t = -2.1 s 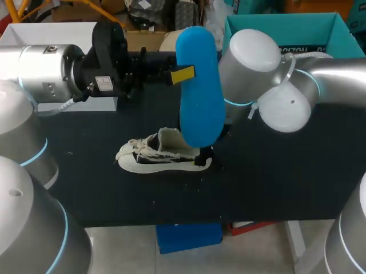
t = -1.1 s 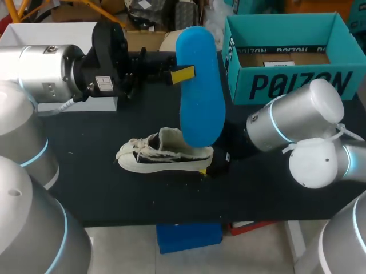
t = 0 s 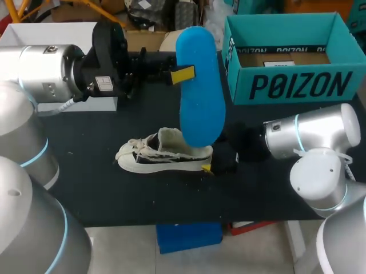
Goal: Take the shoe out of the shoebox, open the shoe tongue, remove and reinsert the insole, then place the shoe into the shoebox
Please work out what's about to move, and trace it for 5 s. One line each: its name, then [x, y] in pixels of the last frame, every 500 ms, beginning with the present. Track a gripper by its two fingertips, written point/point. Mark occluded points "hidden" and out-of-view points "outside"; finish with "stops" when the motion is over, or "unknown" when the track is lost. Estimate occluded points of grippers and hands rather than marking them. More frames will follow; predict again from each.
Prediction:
black and white canvas sneaker: [166, 152] [166, 152] [166, 152] [166, 152] [166, 152] [166, 152] [166, 152] [166, 152] [169, 142] [192, 108] [193, 117]
robot's right gripper: [202, 168]/[207, 145] [199, 167]/[203, 145] [203, 155]/[201, 131] [194, 149]/[189, 127] [186, 148]/[183, 127] [179, 153]/[180, 133] [178, 149]/[179, 140] [179, 145]/[179, 144] [181, 131]/[181, 131] [208, 103]/[208, 103] [212, 120]/[212, 119]

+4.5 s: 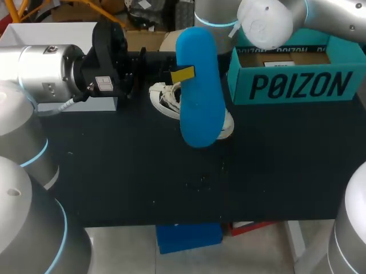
black and white canvas sneaker: [192, 108] [193, 117] [193, 127] [193, 130] stops
blue and white insole: [201, 87] [201, 87] [201, 87] [201, 87] [201, 87] [201, 87] [201, 87] [201, 87] [200, 85] [198, 98] [197, 108]
robot's left gripper: [194, 68]/[193, 70] [194, 68]/[193, 70] [194, 68]/[193, 70] [194, 68]/[193, 70] [194, 68]/[193, 70] [194, 68]/[193, 70] [194, 68]/[193, 70] [194, 68]/[193, 70] [194, 68]/[193, 70] [196, 92]/[196, 94] [198, 100]/[198, 102]
robot's right gripper: [208, 103]/[208, 103] [212, 120]/[212, 119] [206, 131]/[207, 131] [202, 136]/[202, 136] [198, 136]/[205, 137] [192, 126]/[218, 132] [197, 109]/[224, 120] [206, 103]/[227, 119] [211, 94]/[223, 115] stops

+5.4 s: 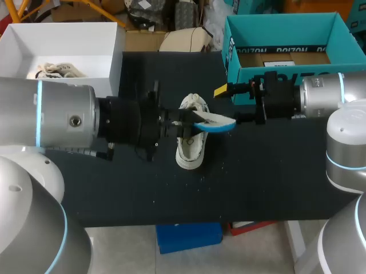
blue and white insole: [203, 122] [196, 137] [198, 157] [193, 157] [182, 143] [184, 130] stops
robot's left gripper: [206, 121]/[206, 124] [197, 151]/[196, 153] [200, 174]/[199, 176] [189, 187]/[189, 187] [178, 165]/[178, 166] [180, 149]/[180, 150] stops
robot's right gripper: [214, 95]/[220, 116] [214, 95]/[220, 116] [214, 94]/[220, 116] [214, 95]/[220, 116] [214, 95]/[220, 116] [214, 94]/[220, 116] [209, 104]/[210, 125] [194, 115]/[195, 130] [182, 119]/[184, 129] [181, 116]/[183, 126] [181, 114]/[183, 123]

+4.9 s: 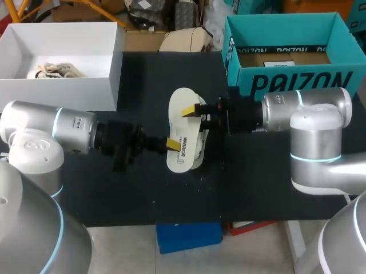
robot's left gripper: [180, 148]/[179, 149] [180, 148]/[179, 149] [182, 148]/[172, 158] [179, 142]/[155, 159] [185, 136]/[152, 149] [194, 140]/[157, 139] [200, 134]/[163, 130] [194, 114]/[159, 111] [184, 89]/[152, 87] [188, 72]/[157, 69] [195, 59]/[165, 57]

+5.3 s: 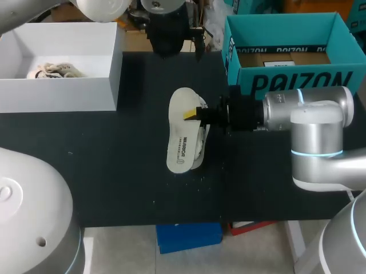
robot's left gripper: [198, 60]/[168, 58] [202, 76]/[170, 75] [209, 101]/[174, 100] [212, 121]/[176, 122] [215, 132]/[178, 135] [213, 119]/[177, 127] [195, 120]/[164, 132] [182, 120]/[161, 136] [162, 127]/[157, 144] [149, 136]/[162, 148] [144, 138]/[157, 148]

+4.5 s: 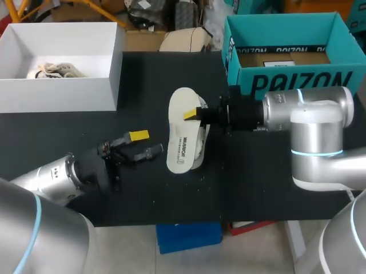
robot's left gripper: [149, 136]/[162, 148] [144, 138]/[157, 148] [146, 136]/[155, 147] [155, 134]/[160, 145] [164, 133]/[167, 145] [162, 128]/[161, 144] [152, 127]/[146, 145] [149, 117]/[138, 137] [152, 96]/[137, 118] [151, 87]/[134, 111] [144, 73]/[125, 97]

